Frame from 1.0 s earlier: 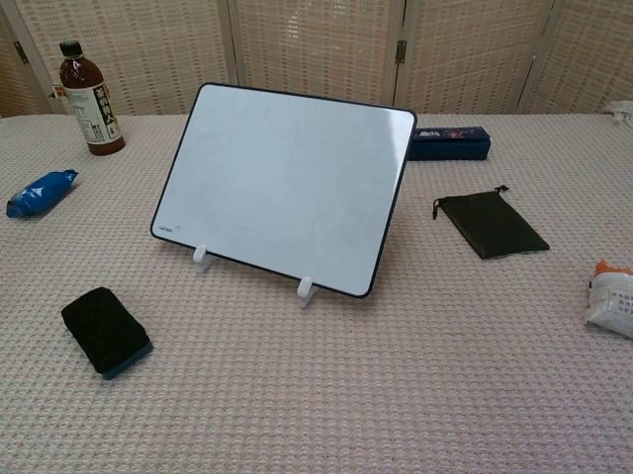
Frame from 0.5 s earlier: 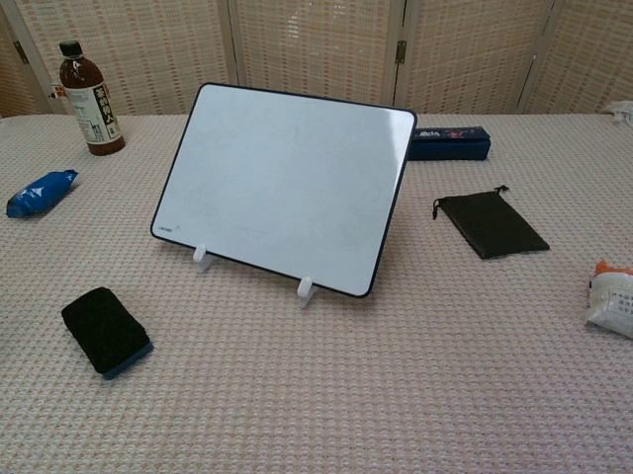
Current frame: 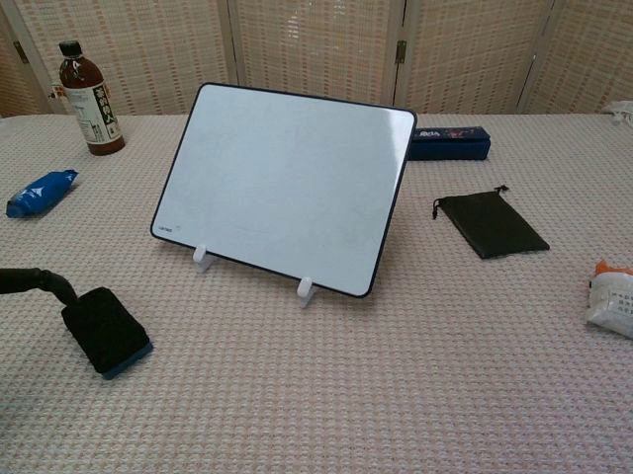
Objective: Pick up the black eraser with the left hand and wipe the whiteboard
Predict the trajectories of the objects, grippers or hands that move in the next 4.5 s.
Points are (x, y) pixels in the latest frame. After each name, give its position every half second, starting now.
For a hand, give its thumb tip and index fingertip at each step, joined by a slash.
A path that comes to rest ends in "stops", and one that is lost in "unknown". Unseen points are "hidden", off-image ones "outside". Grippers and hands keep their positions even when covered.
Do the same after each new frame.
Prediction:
black eraser with blue base: (107, 332) (107, 332) (107, 332) (107, 332) (109, 320) (142, 247) (217, 203) (260, 194) (274, 197) (281, 198)
left robot hand: (0, 381)/(74, 305) (34, 366)/(105, 304) (56, 355)/(120, 306) (69, 354)/(127, 311) (83, 339)/(129, 301) (128, 267)/(155, 224) (207, 224)/(222, 180) (252, 213)/(264, 173) (269, 216)/(280, 177) (272, 228)/(297, 151)

